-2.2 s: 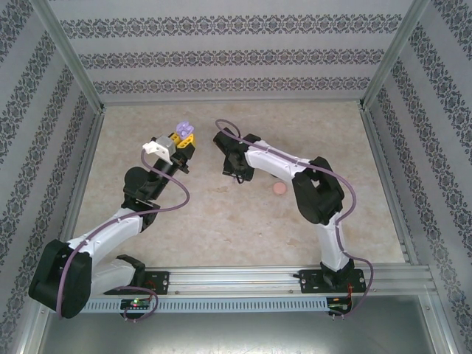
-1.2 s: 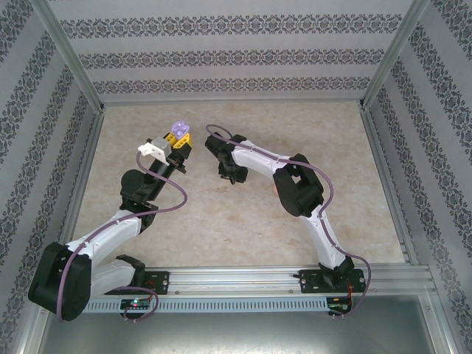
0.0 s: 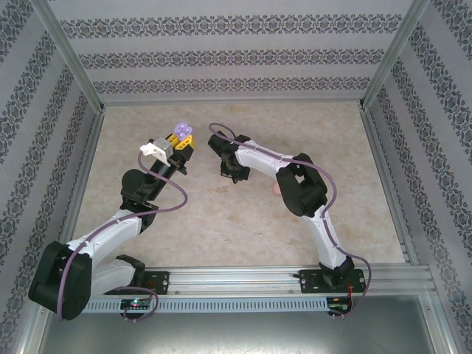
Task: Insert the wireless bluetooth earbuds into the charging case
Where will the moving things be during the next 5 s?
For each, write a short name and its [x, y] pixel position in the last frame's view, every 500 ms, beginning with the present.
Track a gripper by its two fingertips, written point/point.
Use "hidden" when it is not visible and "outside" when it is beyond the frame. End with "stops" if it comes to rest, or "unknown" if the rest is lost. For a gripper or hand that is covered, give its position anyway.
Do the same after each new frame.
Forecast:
purple charging case: [183, 130] [190, 132] [207, 136] [222, 136] [224, 135] stops
robot's left gripper: [186, 133]/[190, 135] [193, 134]/[197, 137] [209, 137]/[212, 141] [226, 141]/[228, 146] [228, 137]/[230, 142] stops
robot's right gripper: [236, 175]/[239, 176] [238, 156]/[240, 157] [246, 121]/[250, 121] [241, 125]/[244, 124] [235, 128]/[239, 127] [230, 128]/[233, 127] [231, 127]/[234, 126] [232, 124]/[235, 124] [229, 125]/[232, 125] stops

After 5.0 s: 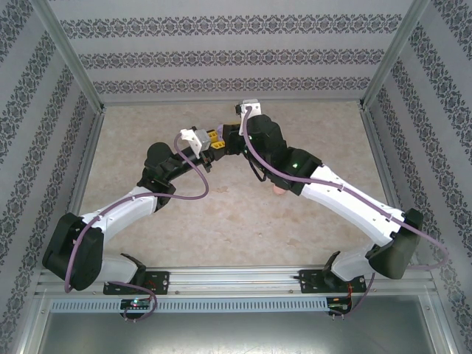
purple charging case: [222, 132] hidden hidden [228, 135] [230, 139] hidden hidden hidden [237, 174] stops
robot's left gripper: [228, 135]/[230, 139] [227, 135]/[229, 139] [227, 135]/[230, 139] [230, 138]/[233, 142] [232, 142]/[234, 146] [236, 140]/[239, 144] [243, 153]/[246, 153] [239, 173]/[242, 172] [227, 176]/[238, 173] [184, 134]/[205, 134] [141, 160]/[169, 163]
robot's right gripper: [226, 127]/[228, 127] [221, 128]/[228, 127] [218, 121]/[233, 120] [235, 105]/[243, 106] [221, 121]/[222, 121] [264, 134]/[268, 135] [287, 156]/[299, 161] [289, 154]/[305, 161] [289, 149]/[312, 159] [315, 141]/[342, 152] [321, 162]/[348, 168]

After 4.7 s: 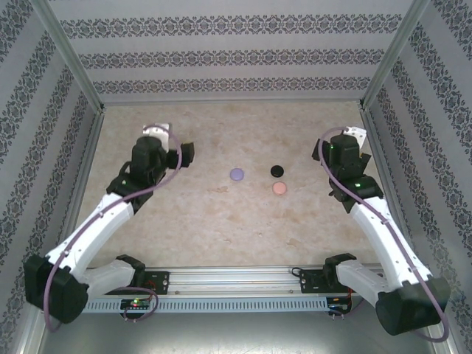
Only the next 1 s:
robot's left gripper: [160, 141]/[188, 143] [134, 171]/[161, 172] [143, 170]/[168, 171]
robot's right gripper: [326, 143]/[355, 153] [317, 167]/[344, 172] [310, 164]/[335, 166]

